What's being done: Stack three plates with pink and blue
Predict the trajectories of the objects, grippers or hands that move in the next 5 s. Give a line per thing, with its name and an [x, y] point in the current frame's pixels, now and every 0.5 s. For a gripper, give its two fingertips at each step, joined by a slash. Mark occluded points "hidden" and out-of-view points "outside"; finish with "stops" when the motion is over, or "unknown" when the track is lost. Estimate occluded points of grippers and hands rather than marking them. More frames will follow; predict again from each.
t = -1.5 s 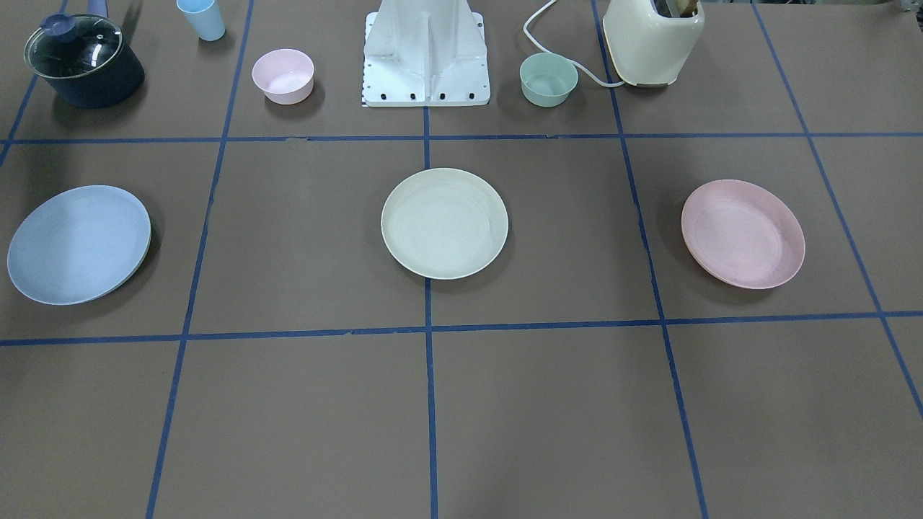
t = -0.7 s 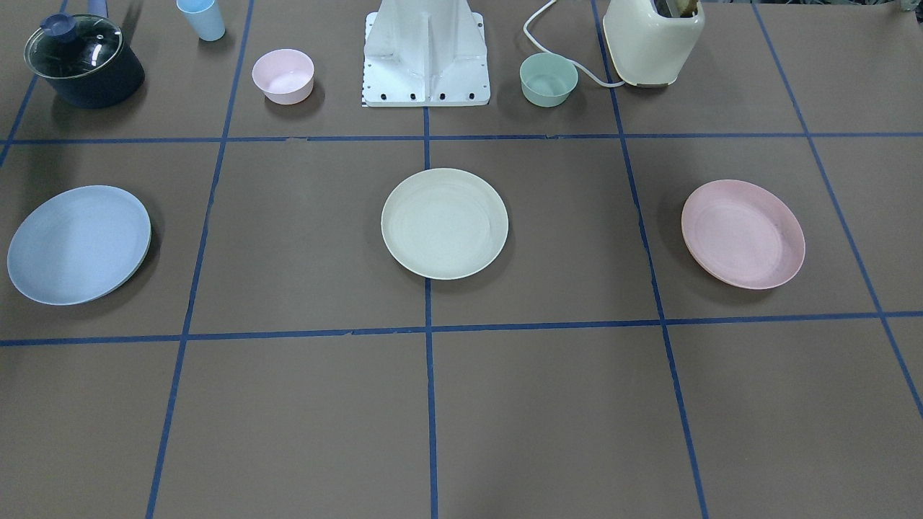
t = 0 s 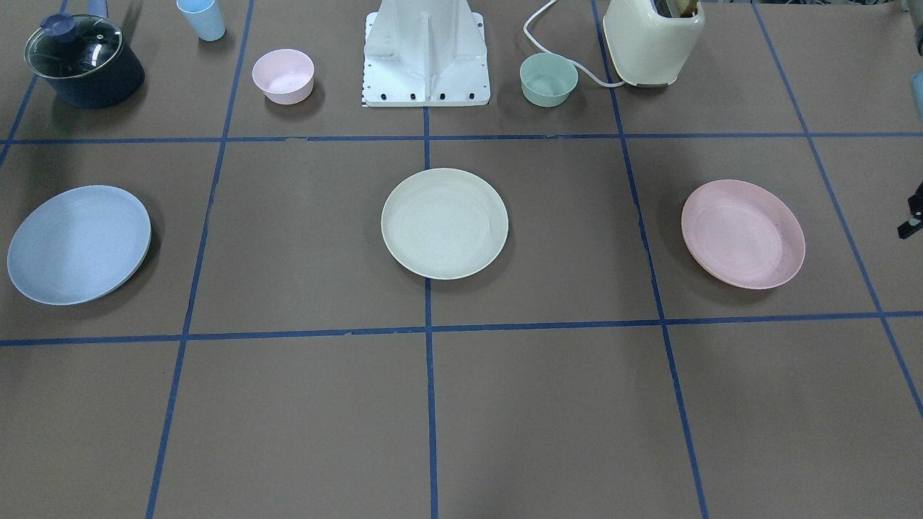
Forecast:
pink plate: [743, 234] [743, 234] [743, 234] [743, 234] [743, 234] [706, 233] [635, 232] [567, 229] [505, 225] [446, 221] [446, 221]
robot's left gripper: outside/[901, 235] [900, 267]/[850, 252] [853, 270]/[807, 257] [828, 262]/[784, 249] [814, 255]/[780, 245] [795, 251]/[792, 250] [743, 247]/[741, 247] [599, 216]/[597, 216] [511, 197]/[509, 197] [509, 196]/[492, 194] [534, 199]/[492, 195]
robot's right gripper: outside outside outside outside outside outside outside outside [1, 213]/outside [20, 212]/outside [39, 221]/outside

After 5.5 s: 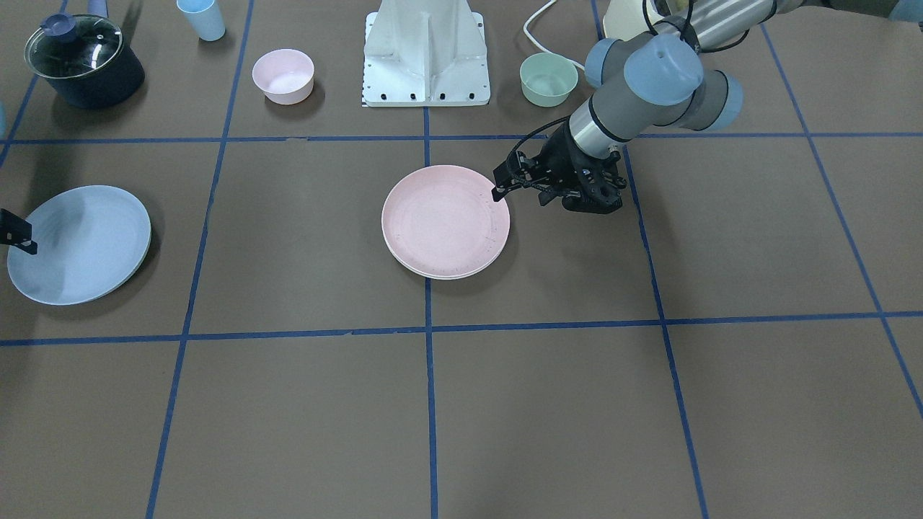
blue plate: [79, 245] [94, 244] [111, 243] [192, 224] [278, 213] [368, 206] [447, 202] [446, 212] stops
robot's left gripper: [538, 202]/[495, 198] [543, 201]/[500, 196] [548, 197]/[505, 191] [589, 204]/[546, 192] [624, 208]/[580, 194] [624, 209]/[580, 195] [623, 209]/[580, 195] [627, 211]/[583, 197] [711, 220]/[666, 203] [909, 225]/[853, 205] outside
robot's right gripper: [31, 246]/outside [19, 257]/[9, 260] [40, 248]/[37, 249] [96, 220]/[93, 221] [283, 210]/[281, 210] [373, 189]/[371, 190] [386, 192]/[383, 192] [368, 208]/[337, 208] [187, 234]/[140, 235] outside outside

